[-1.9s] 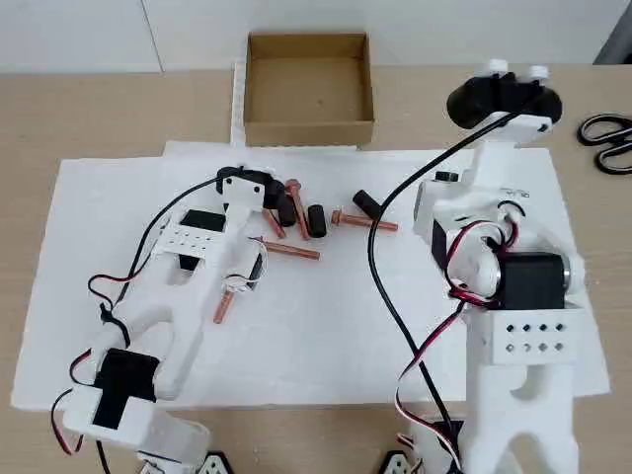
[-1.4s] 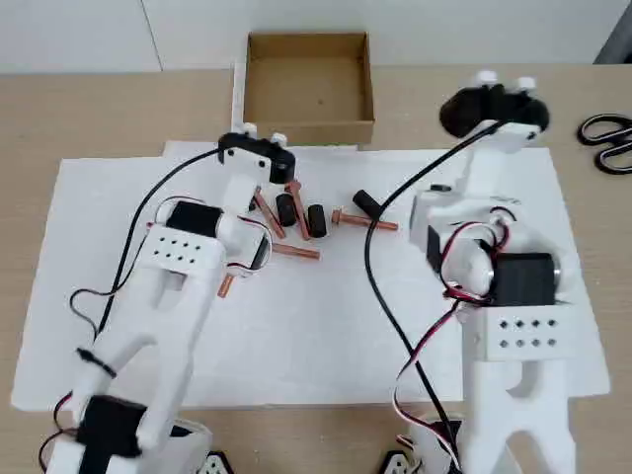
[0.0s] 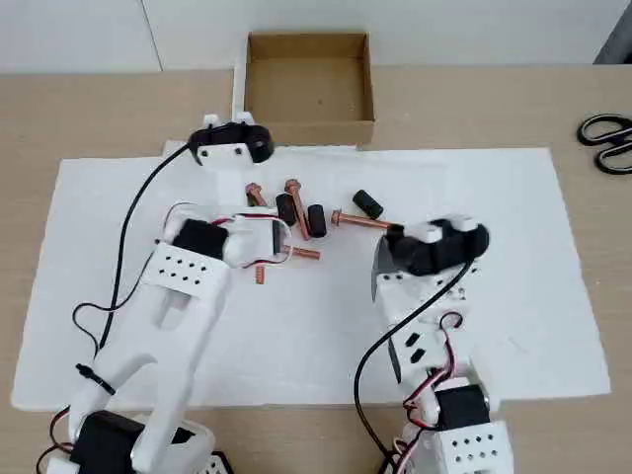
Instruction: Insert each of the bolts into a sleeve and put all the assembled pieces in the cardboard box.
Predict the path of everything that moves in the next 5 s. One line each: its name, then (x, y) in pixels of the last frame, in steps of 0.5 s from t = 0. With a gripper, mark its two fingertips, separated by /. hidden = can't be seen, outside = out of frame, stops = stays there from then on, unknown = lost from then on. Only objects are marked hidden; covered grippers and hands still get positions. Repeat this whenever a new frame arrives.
copper bolt: (260, 247) (275, 222) (289, 197) (305, 185) (321, 192) (338, 199) (343, 197) (338, 182) (346, 184) (354, 192) (357, 199)
black sleeve: (395, 238) (384, 242) (373, 246) (366, 249) (366, 250) (366, 251) (367, 250) (367, 249) (366, 250) (366, 254) (366, 257)
left gripper: (254, 229)/(266, 229) (269, 205)/(281, 205) (284, 180)/(297, 180) (300, 169)/(313, 169) (317, 176)/(329, 176) (333, 184)/(346, 184) (338, 183)/(351, 183) (332, 170)/(347, 170) (339, 173)/(355, 174) (348, 182)/(363, 183) (351, 188)/(366, 189)
right gripper: (383, 239)/(408, 234) (372, 244)/(396, 238) (360, 248)/(385, 242) (354, 251)/(378, 244) (354, 252)/(378, 245) (354, 253)/(378, 246) (354, 252)/(379, 245) (354, 250)/(379, 244) (353, 252)/(378, 245) (353, 256)/(378, 249) (354, 259)/(378, 252)

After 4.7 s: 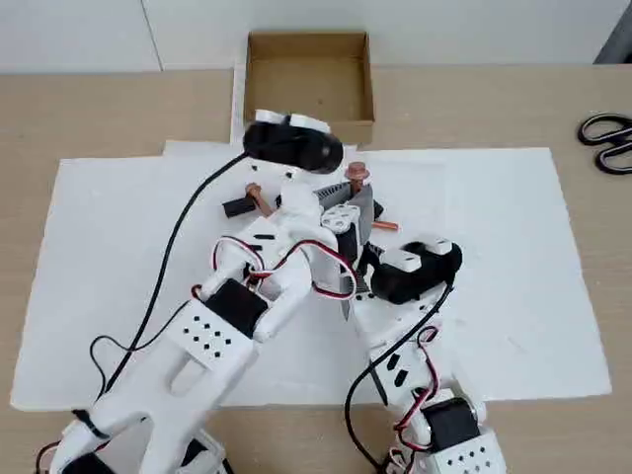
copper bolt: (355, 195) (357, 202) (357, 211) (359, 229) (364, 238) (369, 247) (372, 238) (370, 152) (367, 66) hidden hidden
black sleeve: (366, 255) (366, 258) (365, 259) (368, 259) (370, 258) (373, 257) (374, 239) (371, 153) (367, 66) hidden hidden
left gripper: (350, 184)/(364, 185) (352, 191)/(366, 193) (351, 200)/(365, 201) (353, 219)/(368, 221) (296, 204)/(311, 204) (239, 188)/(253, 187) (187, 183)/(200, 181) (155, 220)/(166, 222) (123, 258)/(132, 263) stops
right gripper: (354, 257)/(378, 250) (354, 260)/(378, 253) (353, 261)/(377, 254) (355, 260)/(380, 253) (357, 257)/(382, 251) (359, 255)/(384, 249) (360, 236)/(385, 231) (357, 152)/(382, 148) (354, 68)/(379, 64) (347, 73)/(372, 69) (340, 79)/(365, 75)

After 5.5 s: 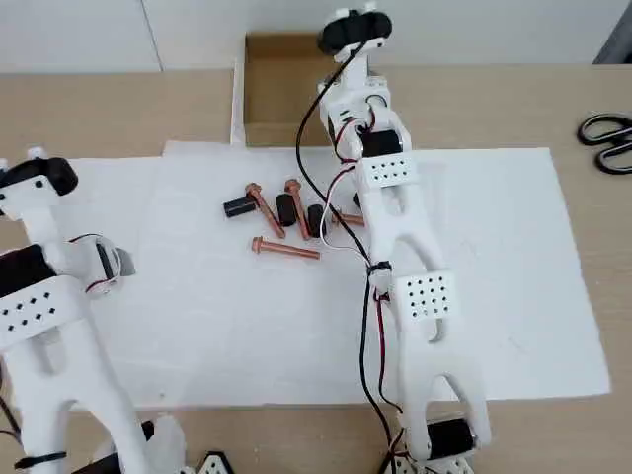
black sleeve: (367, 204) (367, 204) (367, 204) (367, 204) (367, 204) (367, 204) hidden hidden hidden hidden (392, 189)
left gripper: (123, 257)/(132, 262) (138, 255)/(147, 260) (152, 253)/(162, 258) (167, 252)/(177, 256) (173, 256)/(183, 260) (174, 256)/(184, 260) (174, 257)/(184, 261) (175, 259)/(185, 263) (183, 262)/(193, 265) (193, 263)/(202, 266) (202, 264)/(212, 267)
right gripper: (333, 84)/(358, 80) (345, 98)/(374, 93) (357, 112)/(389, 105) (369, 125)/(405, 118) (385, 190)/(418, 183) (372, 199)/(403, 192) (360, 204)/(391, 195) (349, 209)/(381, 199) (357, 205)/(385, 196) (368, 197)/(392, 190) (378, 189)/(399, 184)

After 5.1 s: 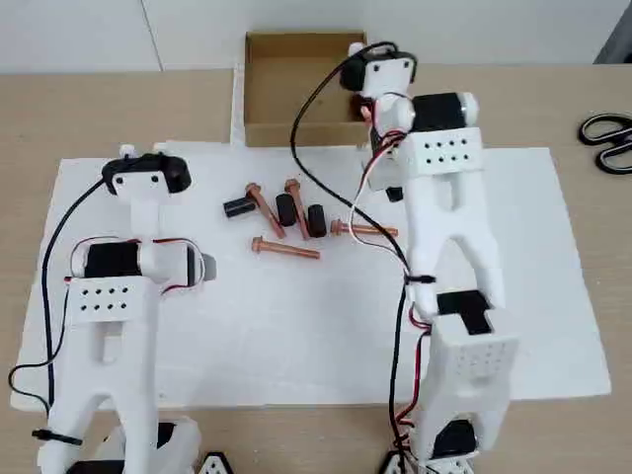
black sleeve: (392, 189) (412, 226) (419, 241) (433, 238) stops
copper bolt: (285, 250) (285, 250) (285, 250) (285, 250) (285, 250) (285, 250) (284, 255) (283, 262) (275, 263) (256, 263) (243, 266)
left gripper: (204, 265)/(214, 268) (220, 255)/(230, 259) (262, 243)/(273, 247) (289, 245)/(301, 245) (277, 244)/(289, 233) (267, 257)/(283, 239) (265, 259)/(275, 244) (266, 258)/(274, 248) (262, 253)/(272, 247) (248, 250)/(260, 248) (239, 250)/(251, 251)
right gripper: (380, 188)/(401, 183) (401, 223)/(422, 221) (408, 236)/(430, 236) (422, 232)/(444, 234) stops

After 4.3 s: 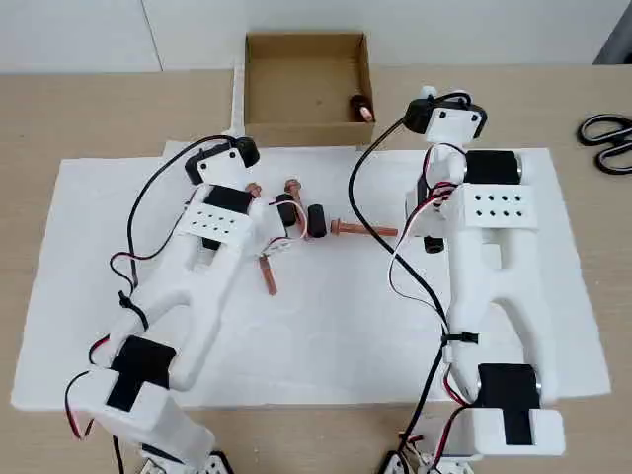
black sleeve: (433, 238) (433, 238) (433, 238) (434, 237) (437, 234) (438, 232) (438, 232) hidden (450, 229) (446, 232) (437, 230)
copper bolt: (264, 262) (244, 266) (243, 266) (244, 266) (246, 265) (244, 256) (236, 225) (227, 204) (223, 210) stops
left gripper: (254, 250)/(266, 246) (239, 250)/(251, 251) (238, 250)/(253, 251) (237, 249)/(257, 251) (240, 247)/(258, 249) (240, 238)/(252, 240) (233, 205)/(245, 207) (225, 185)/(237, 187) (220, 191)/(232, 193) stops
right gripper: (422, 232)/(443, 234) (423, 232)/(444, 234) (422, 232)/(443, 234) (423, 231)/(445, 233) (426, 228)/(448, 230) (428, 226)/(449, 228) (429, 225)/(451, 227) (436, 220)/(460, 220) (436, 228)/(462, 228) (433, 231)/(458, 229) (424, 226)/(449, 224)

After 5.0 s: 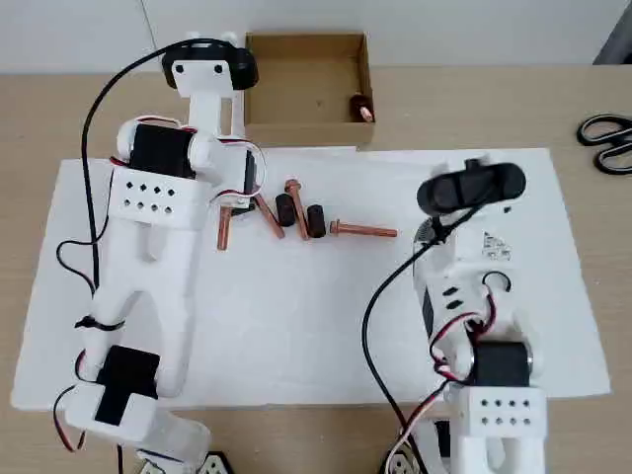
black sleeve: (437, 230) (429, 234) (421, 238) (419, 243) (418, 248) (411, 252) (398, 253) (395, 254) (388, 255) (380, 257) (363, 261)
copper bolt: (225, 211) (235, 211) (245, 210) (242, 212) (240, 213) (238, 214) (238, 213) (238, 212) (245, 207) (253, 199) (307, 191)
left gripper: (221, 192)/(233, 193) (230, 191)/(243, 192) (239, 190)/(253, 191) (236, 194)/(251, 195) (232, 198)/(248, 200) (230, 200)/(247, 202) (230, 199)/(247, 201) (230, 199)/(247, 200) (236, 192)/(253, 194) (244, 185)/(262, 187) (299, 178)/(317, 180)
right gripper: (424, 226)/(449, 224) (415, 230)/(441, 228) (407, 234)/(433, 232) (405, 239)/(432, 237) (404, 245)/(430, 242) (398, 249)/(424, 245) (385, 251)/(411, 247) (382, 252)/(408, 247) (375, 254)/(401, 248) (366, 256)/(392, 250) (351, 261)/(375, 254)

